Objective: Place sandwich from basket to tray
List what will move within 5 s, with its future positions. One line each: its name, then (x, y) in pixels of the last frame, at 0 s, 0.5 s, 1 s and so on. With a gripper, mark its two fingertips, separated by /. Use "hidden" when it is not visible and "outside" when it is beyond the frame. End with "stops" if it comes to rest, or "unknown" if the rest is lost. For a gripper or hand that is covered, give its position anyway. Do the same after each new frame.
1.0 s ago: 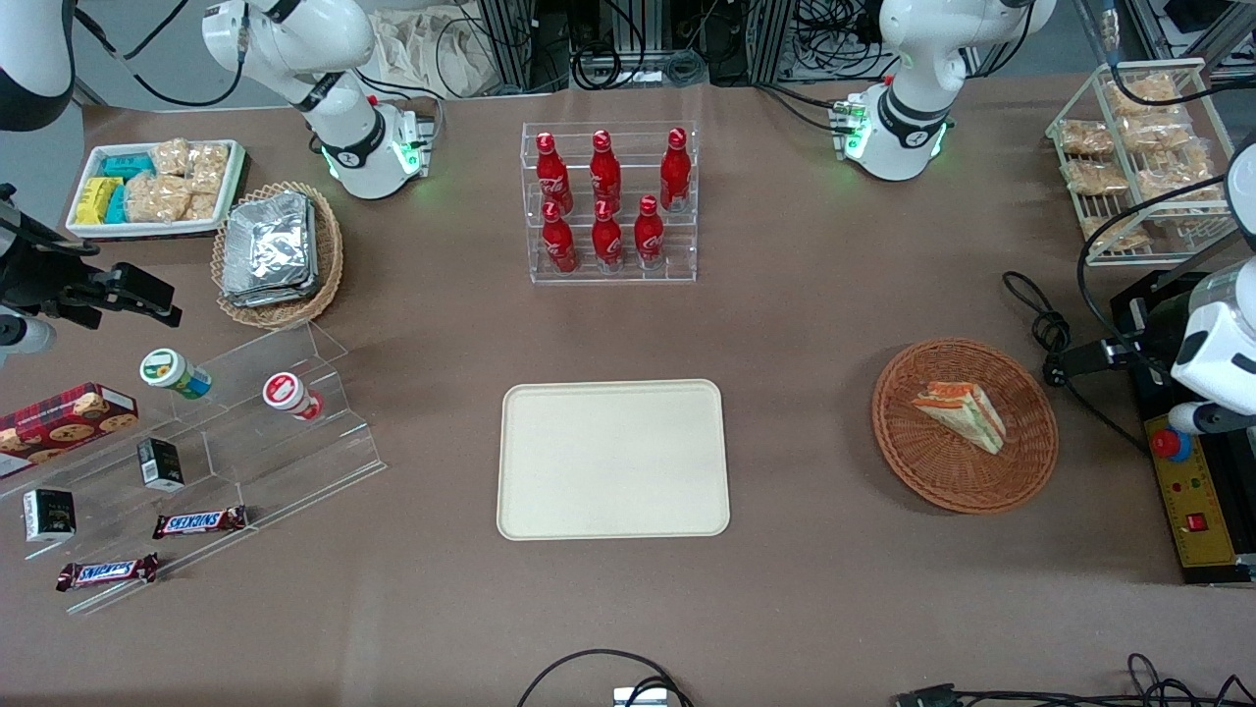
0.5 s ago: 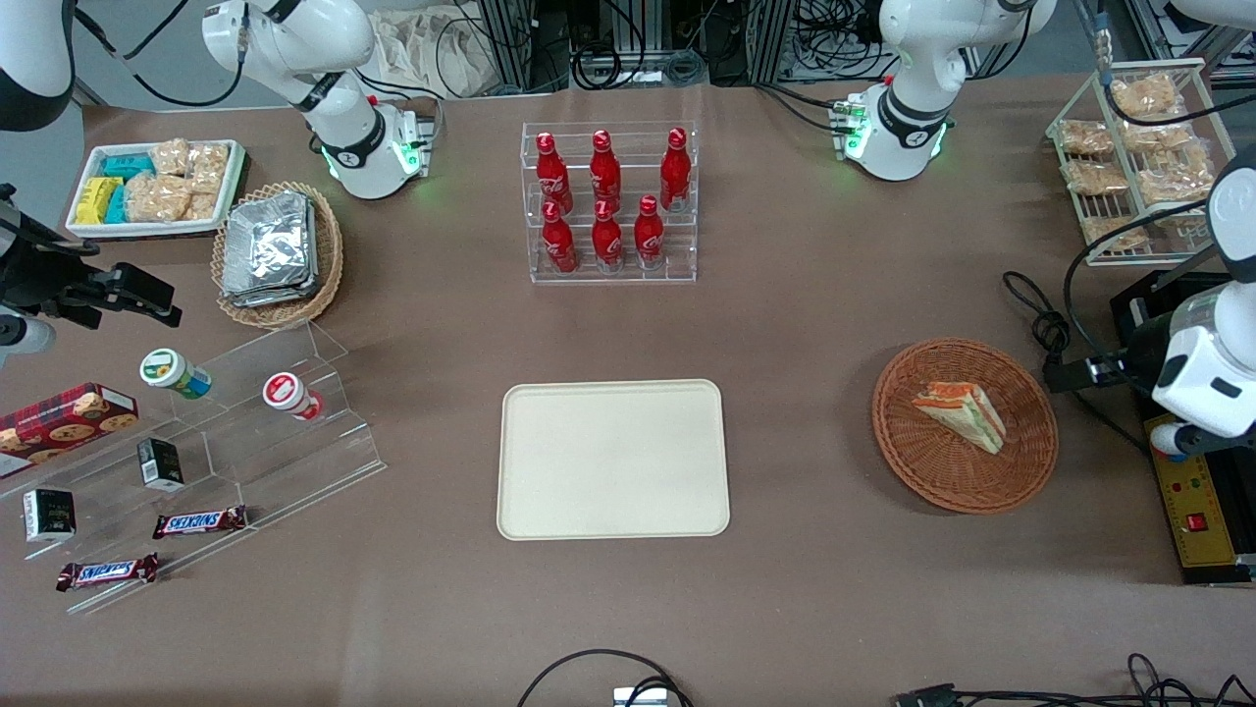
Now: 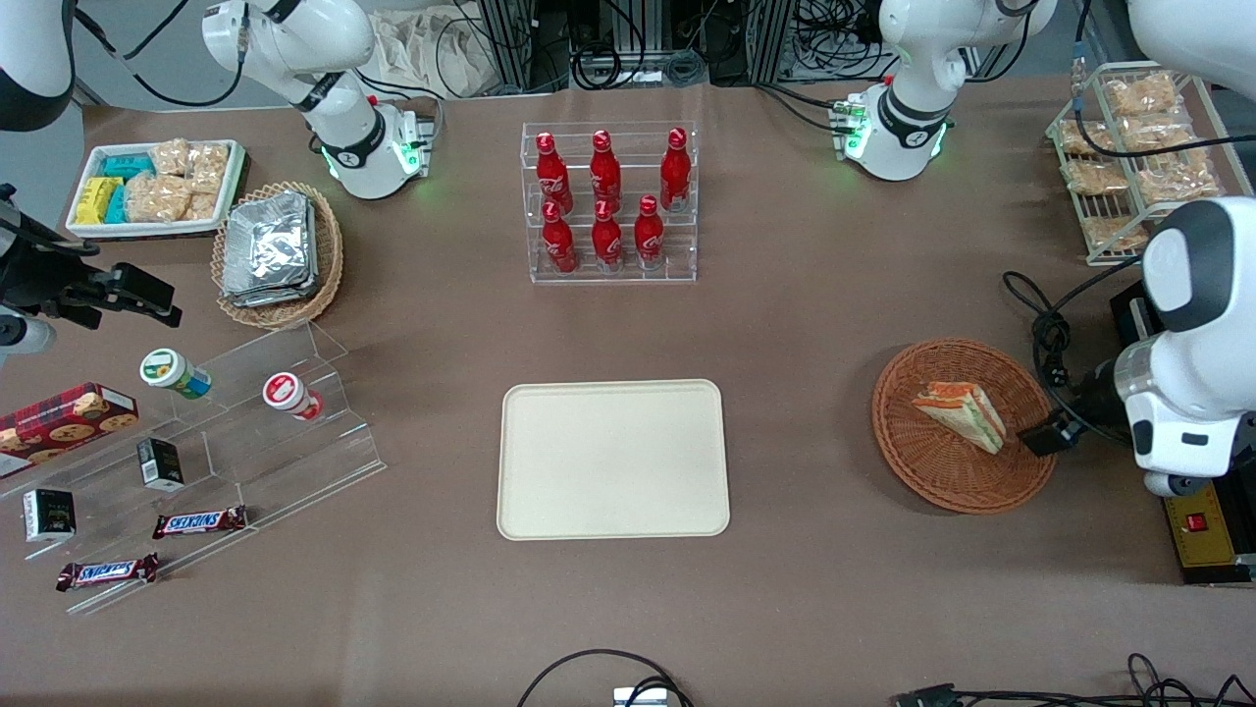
triangular sandwich: (962, 412) (962, 412) (962, 412) (962, 412) (962, 412) (962, 412) (962, 412) (989, 416) (913, 453) (763, 458) hidden
gripper: (1025, 439)/(1072, 397) (977, 462)/(998, 412) (957, 451)/(974, 402) (963, 450)/(980, 399) (972, 428)/(993, 378) (943, 426)/(966, 379) (946, 419)/(960, 393) (978, 412)/(991, 397) (901, 440)/(913, 434) (742, 440)/(754, 440) (690, 443)/(701, 443)

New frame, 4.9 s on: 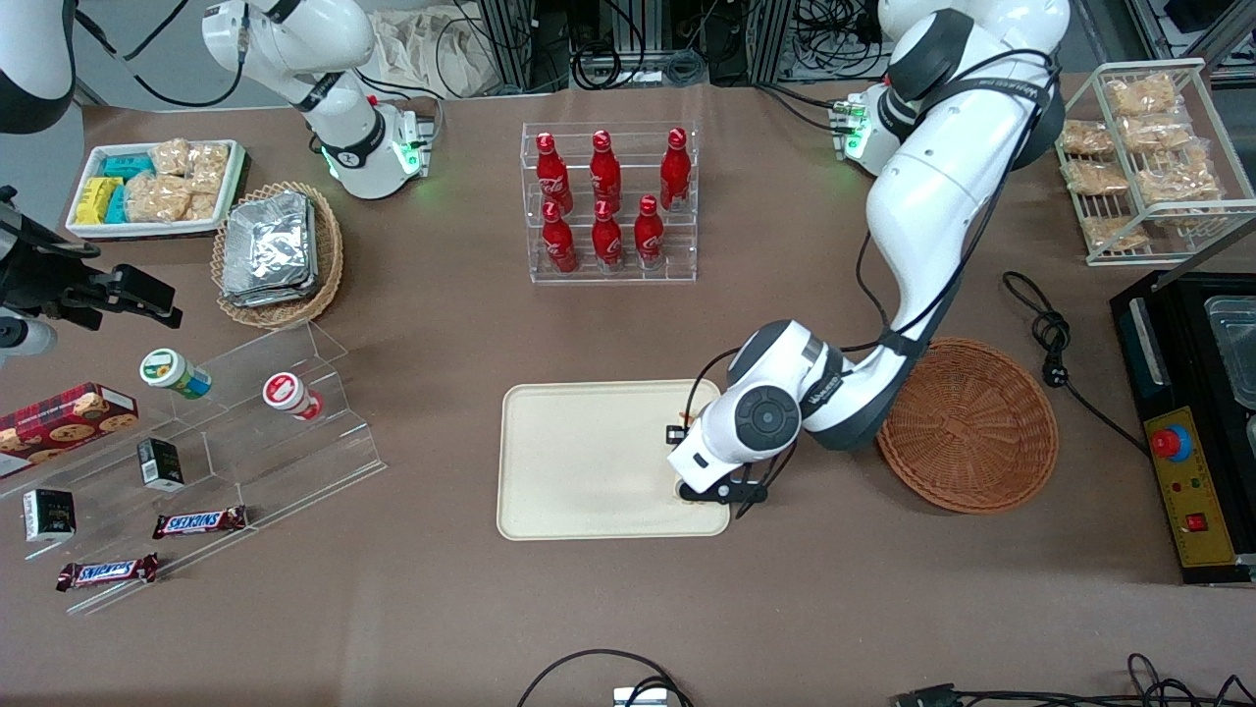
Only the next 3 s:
gripper: (692, 442)/(703, 442) (678, 453)/(710, 454) (691, 448)/(746, 446) (764, 411)/(823, 399) (870, 382)/(930, 358) (908, 371)/(968, 342) (977, 371)/(1036, 339)

